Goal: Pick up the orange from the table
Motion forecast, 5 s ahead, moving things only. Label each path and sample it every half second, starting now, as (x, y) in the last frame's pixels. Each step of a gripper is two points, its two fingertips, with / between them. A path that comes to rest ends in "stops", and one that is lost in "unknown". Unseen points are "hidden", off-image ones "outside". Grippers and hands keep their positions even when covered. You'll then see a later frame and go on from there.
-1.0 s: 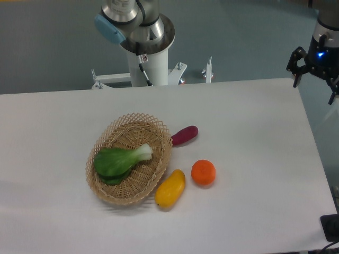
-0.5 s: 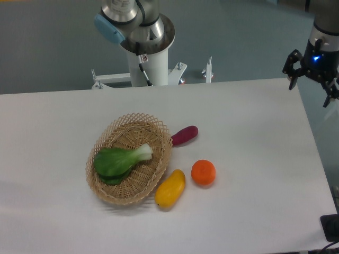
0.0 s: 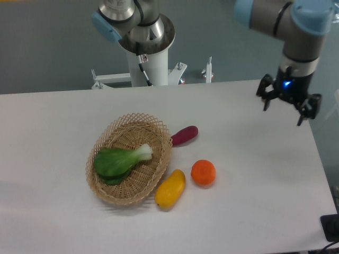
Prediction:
orange: (203, 173) (203, 173) (203, 173) (203, 173) (203, 173) (205, 172) (223, 169) (253, 149) (279, 118) (287, 108) (291, 101)
gripper: (299, 123)/(268, 109) (250, 149)/(220, 139) (223, 167)/(195, 157) (217, 175)/(190, 166) (217, 177)/(190, 168) (214, 176)/(196, 170) (226, 175)/(208, 169) (267, 159)/(244, 154) (292, 123)/(269, 114) (299, 111)/(277, 100) (303, 107)/(280, 97)

